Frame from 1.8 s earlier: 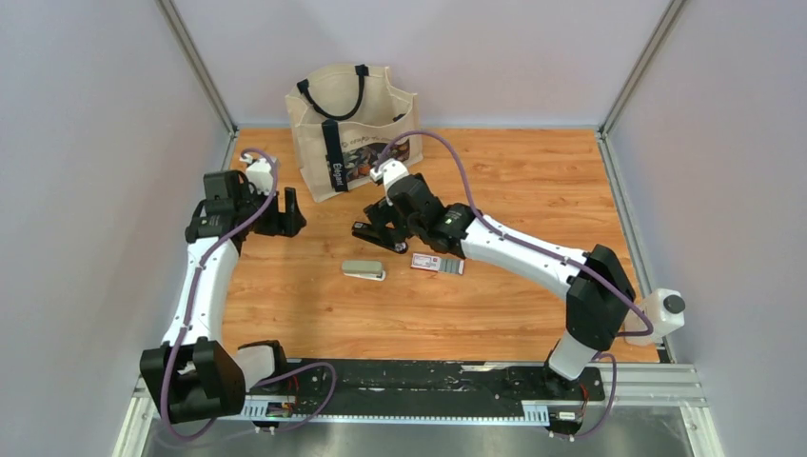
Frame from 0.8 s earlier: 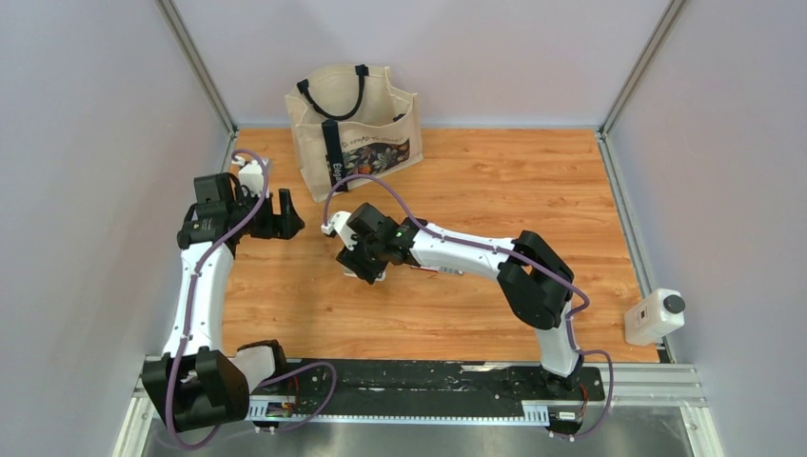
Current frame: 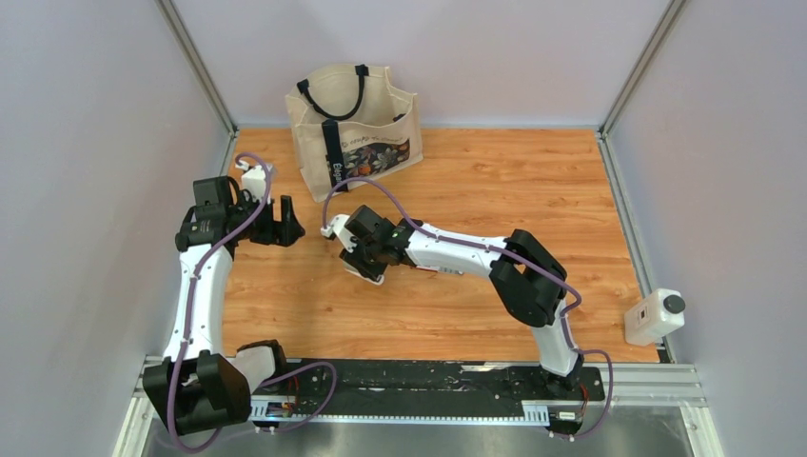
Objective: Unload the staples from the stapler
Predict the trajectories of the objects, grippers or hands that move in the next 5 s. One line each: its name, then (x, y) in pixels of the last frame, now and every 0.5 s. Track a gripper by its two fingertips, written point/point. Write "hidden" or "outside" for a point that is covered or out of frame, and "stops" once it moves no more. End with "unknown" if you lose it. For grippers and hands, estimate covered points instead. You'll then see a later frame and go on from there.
grey-green and white stapler: (364, 271) (337, 233) (333, 230) (330, 231) (329, 233) (334, 238) (341, 244) (345, 247) (337, 230) (347, 239) (329, 255)
robot's left gripper: (277, 226)/(303, 231) (288, 233)/(311, 240) (306, 242)/(322, 256) (310, 251)/(324, 268) (311, 250)/(319, 259) (307, 252)/(308, 253) (306, 247)/(307, 249) (306, 244)/(306, 245) (326, 255)/(330, 266) (297, 217)/(314, 229) (287, 208)/(306, 214)
robot's right gripper: (365, 273)/(370, 265) (346, 238)/(354, 233) (342, 234)/(350, 230) (335, 231)/(342, 229) (334, 239)/(341, 237) (338, 250)/(345, 247) (348, 261)/(354, 258) (351, 265)/(358, 261) (334, 230)/(341, 226) (354, 248)/(361, 244) (336, 262)/(343, 257)

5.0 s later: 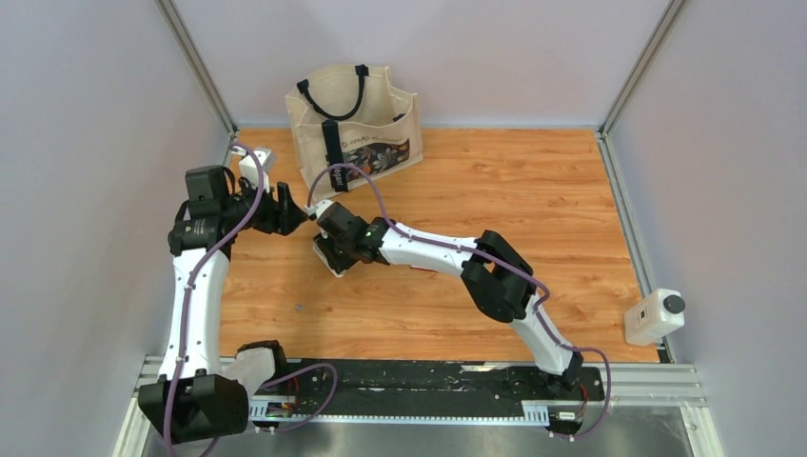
black stapler: hidden hidden (380, 237) (380, 237) (380, 237) (379, 237) (378, 237) (376, 231) (373, 224) stops
robot's left gripper: (287, 209)/(306, 215) (281, 207)/(303, 212) (278, 207)/(299, 211) (277, 209)/(302, 214) (294, 220)/(318, 229) (299, 227)/(323, 236) (314, 233)/(336, 245) (334, 239)/(354, 252) (339, 236)/(357, 253) (351, 239)/(365, 256) (352, 247)/(361, 260)
robot's right gripper: (335, 263)/(342, 257) (325, 263)/(332, 258) (310, 276)/(331, 264) (355, 214)/(382, 199) (376, 238)/(396, 216) (384, 241)/(394, 228) (384, 238)/(390, 232) (387, 228)/(395, 227) (383, 227)/(391, 226) (375, 223)/(383, 223) (374, 223)/(382, 223)

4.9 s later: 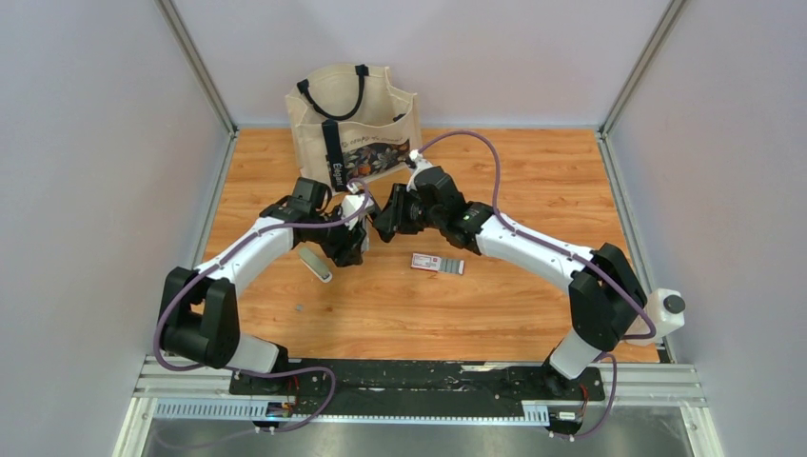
black stapler: (373, 221) (373, 217) (382, 231) (389, 245) (398, 254) (392, 229) (378, 214) (367, 215) (367, 224) (371, 231) (372, 234)
robot's left gripper: (352, 247)/(362, 261) (351, 246)/(354, 250) (343, 238)/(344, 241) (337, 233)/(338, 234) (342, 228)/(343, 230) (349, 224)/(350, 226) (348, 242)/(355, 255) (315, 216)/(326, 223) (314, 222)/(325, 230) (314, 225)/(324, 234) (326, 238)/(334, 246)
robot's right gripper: (375, 223)/(382, 223) (374, 228)/(381, 229) (385, 248)/(392, 248) (394, 271)/(401, 268) (405, 288)/(411, 284) (393, 261)/(400, 257) (375, 230)/(383, 226) (369, 226)/(376, 221) (378, 233)/(384, 227) (377, 238)/(384, 232) (369, 240)/(388, 224)

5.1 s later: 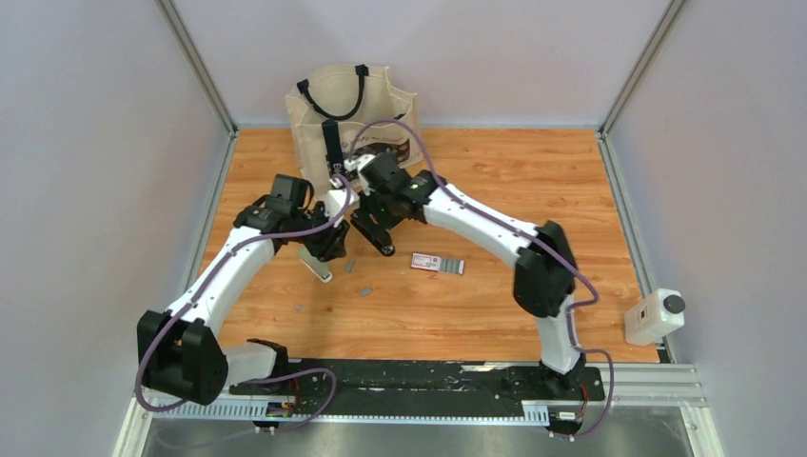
grey staple strip: (349, 266) (349, 266) hidden hidden (349, 266) (349, 266) (351, 267) (357, 269) (385, 238) (402, 208) (402, 202)
robot's left gripper: (338, 244)/(345, 253) (343, 245)/(356, 257) (345, 254)/(359, 266) (344, 263)/(357, 273) (349, 258)/(363, 268) (348, 261)/(362, 269) (355, 263)/(359, 266) (360, 266)/(362, 268) (395, 221)/(396, 222) (409, 193)/(409, 192) (404, 188)/(404, 188)
robot's right gripper: (374, 230)/(395, 215) (424, 210)/(452, 201) (438, 213)/(466, 207) (440, 218)/(468, 212) (440, 222)/(466, 215) (441, 223)/(463, 217) (445, 223)/(461, 218) (444, 222)/(459, 218) (427, 227)/(445, 219) (412, 218)/(424, 209) (406, 211)/(416, 205)

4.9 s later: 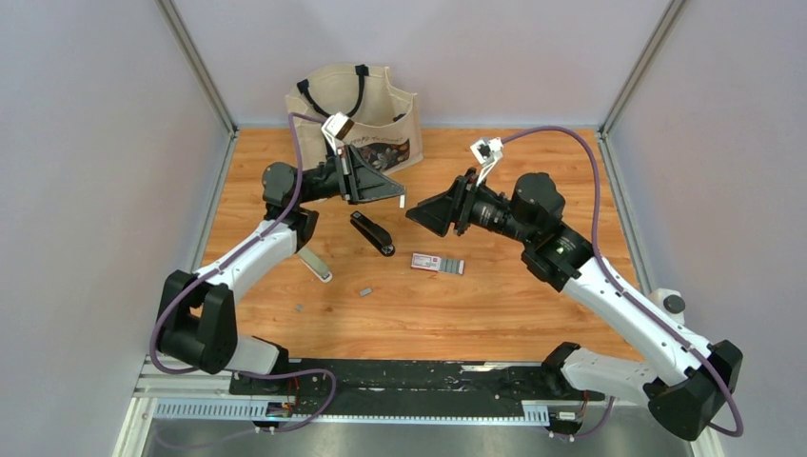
grey staple strip: (402, 202) (401, 203) (401, 203) (405, 204) (434, 208) hidden hidden hidden hidden hidden hidden
robot's left gripper: (405, 188)/(404, 188) (403, 190)/(403, 190) (404, 191)/(403, 191) (405, 193)/(403, 192) (396, 166)/(408, 174) (405, 242)/(413, 262) (427, 232)/(433, 242) (426, 236)/(433, 246) (427, 241)/(435, 251) (428, 244)/(436, 254) (425, 254)/(433, 264)
robot's right gripper: (407, 212)/(418, 205) (401, 203)/(408, 199) (398, 201)/(402, 199) (403, 204)/(404, 203) (434, 215)/(437, 215) (479, 215)/(482, 215) (493, 226)/(496, 227) (493, 234)/(496, 234) (490, 238)/(493, 238) stops

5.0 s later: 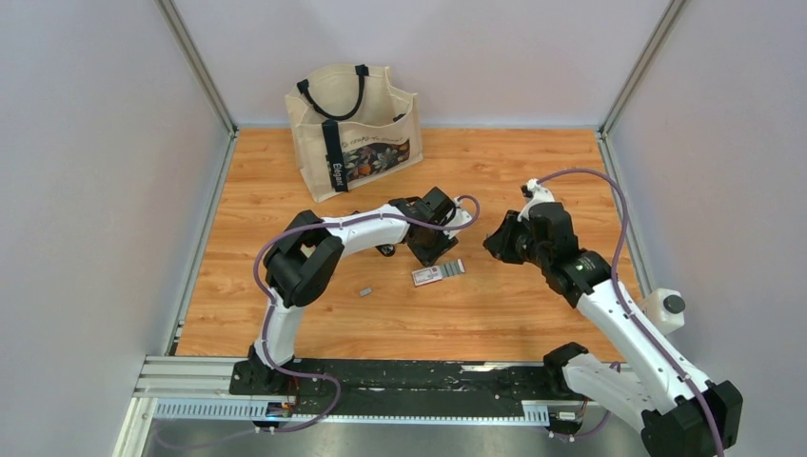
robot's left gripper: (425, 255)/(433, 265) (410, 244)/(422, 258) (381, 224)/(394, 233) (381, 233)/(393, 241) (381, 233)/(393, 241) (381, 233)/(393, 241) (381, 234)/(393, 242) (381, 234)/(393, 242) (381, 233)/(392, 241) (380, 234)/(391, 242) (369, 250)/(379, 262)
robot's right gripper: (486, 243)/(489, 244) (465, 266)/(469, 266) (443, 271)/(447, 270) (446, 270)/(449, 269) (446, 273)/(449, 271) (446, 275)/(449, 274) (446, 273)/(449, 271) (446, 272)/(449, 270) (442, 274)/(452, 268) (450, 252)/(459, 249) (450, 246)/(460, 245)

